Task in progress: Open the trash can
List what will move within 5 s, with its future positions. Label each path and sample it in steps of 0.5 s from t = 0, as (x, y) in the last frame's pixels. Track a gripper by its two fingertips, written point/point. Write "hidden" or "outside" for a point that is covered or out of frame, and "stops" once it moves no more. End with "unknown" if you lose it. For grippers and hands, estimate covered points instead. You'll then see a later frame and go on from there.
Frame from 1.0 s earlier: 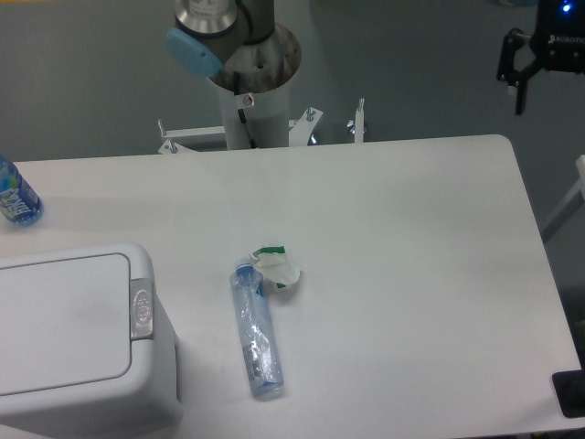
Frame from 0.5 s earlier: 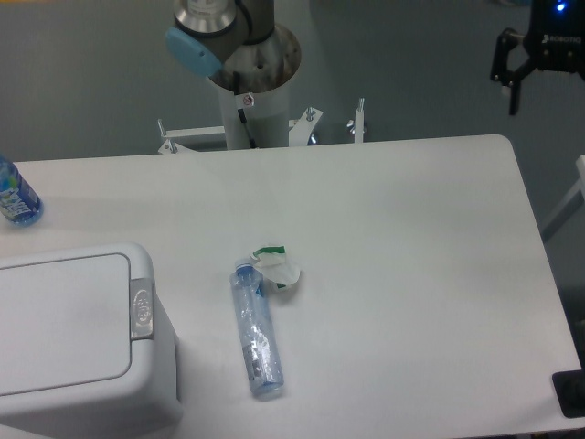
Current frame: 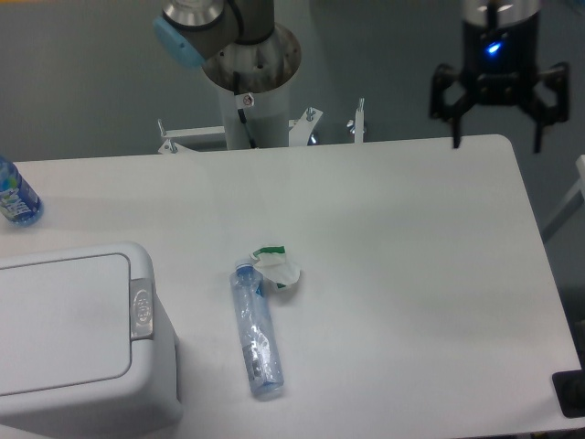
gripper: (538, 154)/(463, 151) (452, 189)/(377, 191) (341, 249)/(265, 258) (261, 295)/(184, 308) (242, 311)/(166, 321) (228, 313)/(153, 324) (227, 314)/(153, 325) (225, 317)/(151, 328) stops

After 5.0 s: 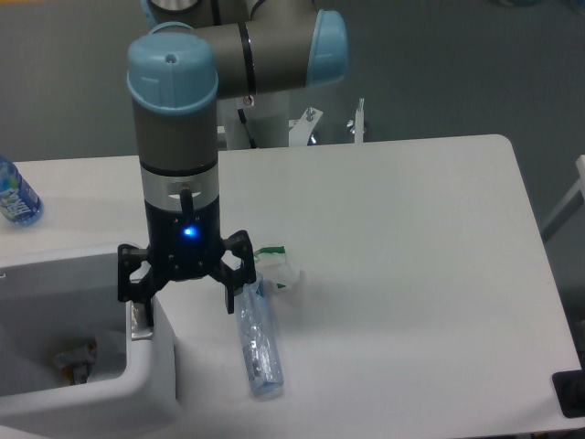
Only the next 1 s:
gripper: (225, 318)/(151, 329) (224, 317)/(150, 328) (277, 299)/(205, 314)

